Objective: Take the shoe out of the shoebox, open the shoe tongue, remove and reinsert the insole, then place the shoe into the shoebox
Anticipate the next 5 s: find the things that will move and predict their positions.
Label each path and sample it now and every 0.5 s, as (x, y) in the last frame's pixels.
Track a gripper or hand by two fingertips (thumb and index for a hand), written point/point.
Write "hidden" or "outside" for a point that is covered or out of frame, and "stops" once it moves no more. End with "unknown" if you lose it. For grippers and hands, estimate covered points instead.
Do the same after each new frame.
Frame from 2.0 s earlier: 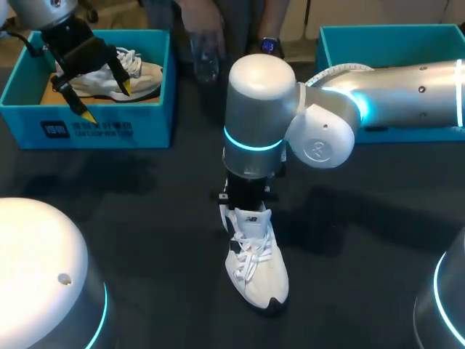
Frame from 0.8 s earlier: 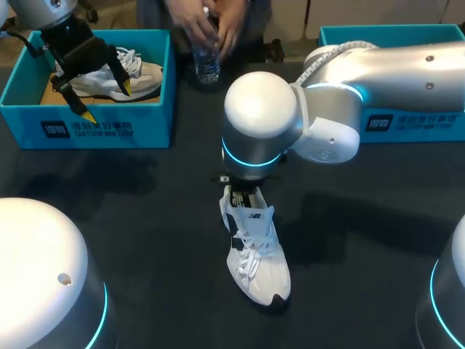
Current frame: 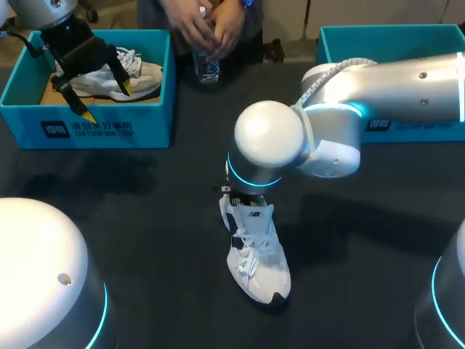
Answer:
clear water bottle: (206, 47) (212, 51) (217, 54) (218, 58) (228, 57) (254, 50) (280, 43) (302, 34) (321, 25) (338, 19) (344, 22)
hand on the left: (211, 12)/(217, 42) (218, 12)/(225, 35) (224, 17)/(231, 34) (227, 27)/(232, 43) (223, 35)/(226, 50) (215, 40)/(213, 53) (207, 45)/(200, 56) (217, 40)/(207, 50) (238, 30)/(228, 39) (254, 20)/(245, 30) (255, 16)/(247, 26)
hand on the right: (209, 22)/(208, 58) (217, 33)/(215, 59) (225, 44)/(222, 65) (230, 58)/(222, 81) (238, 59)/(228, 85) (258, 43)/(259, 65) (278, 27)/(290, 46) (298, 17)/(313, 33) (319, 11)/(331, 24) (338, 7)/(348, 19) (343, 10)/(353, 21)
robot's right gripper: (240, 196)/(240, 196) (237, 215)/(237, 215) (240, 210)/(240, 210) (246, 203)/(246, 203) (243, 216)/(243, 216) (244, 216)/(244, 216) (247, 223)/(247, 223) (252, 214)/(252, 214) (246, 216)/(263, 212) (234, 220)/(271, 210) (233, 220)/(271, 209)

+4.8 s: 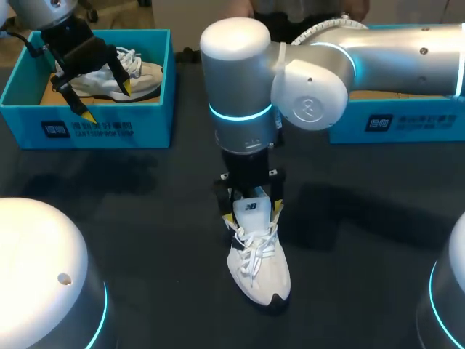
robot's right gripper: (233, 220)/(271, 210) (233, 221)/(273, 210) (231, 234)/(274, 224) (244, 229)/(268, 223) (248, 216)/(259, 213) (253, 207)/(264, 203) (248, 206)/(259, 202) (253, 190)/(264, 181) (245, 185)/(261, 153) (247, 186)/(252, 149) (241, 183)/(236, 148)

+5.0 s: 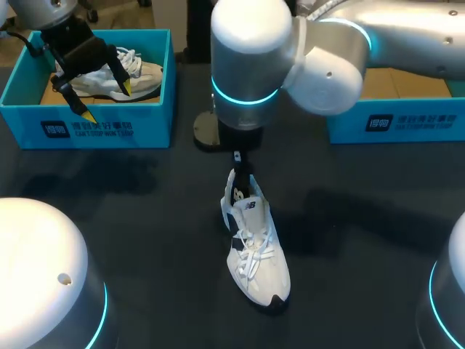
white sneaker: (256, 241) (256, 241) (256, 241) (256, 241) (252, 238) (272, 214) (297, 183) (322, 152) (346, 136) (376, 106) (403, 76)
robot's right gripper: (241, 183)/(236, 148) (236, 189)/(229, 157) (239, 196)/(233, 165) (241, 196)/(236, 170) (237, 184)/(237, 178) (256, 153)/(255, 147) (269, 131)/(268, 125) (304, 101)/(303, 95) (323, 81)/(322, 75) (364, 51)/(362, 46) (372, 40)/(370, 35)

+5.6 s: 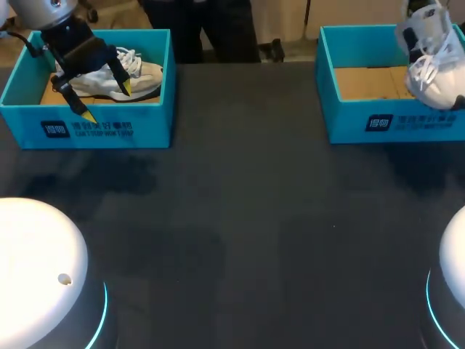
white sneaker: (434, 54) (434, 43) (432, 33) (426, 23) (422, 21) (415, 31) (412, 41) (409, 47) (406, 55) (407, 62) (407, 69)
robot's right gripper: (416, 4)/outside outside outside outside outside outside outside outside outside outside outside

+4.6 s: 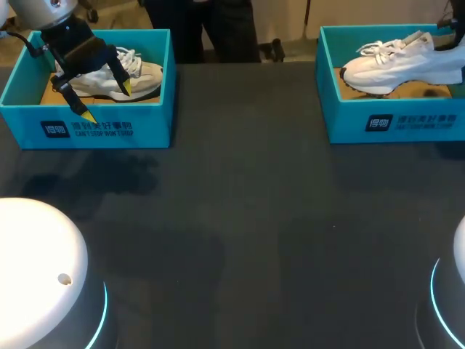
white sneaker: (405, 65) (407, 71) (403, 82) (403, 85) (403, 92) (400, 97) (398, 103) stops
robot's right gripper: outside outside (462, 78)/outside (463, 84)/outside (458, 92)/(464, 91) (455, 100)/(461, 99) (451, 108)/(457, 107) (451, 110)/(457, 109) (441, 103)/outside (446, 80)/outside (445, 66)/outside

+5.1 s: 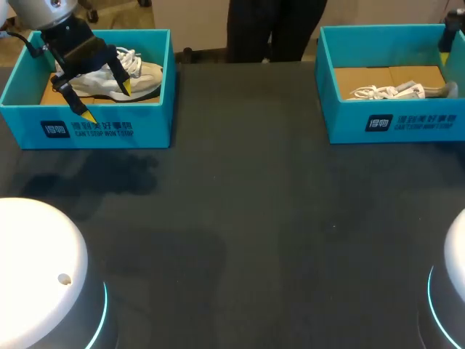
robot's left gripper: (126, 97)/(96, 121) (126, 97)/(96, 121) (110, 83)/(86, 108) (90, 63)/(81, 85) (76, 55)/(79, 76) (59, 48)/(44, 71) (54, 38)/(28, 58) (57, 35)/(24, 47) (55, 32)/(21, 38) (65, 41)/(31, 44) (70, 49)/(38, 50)

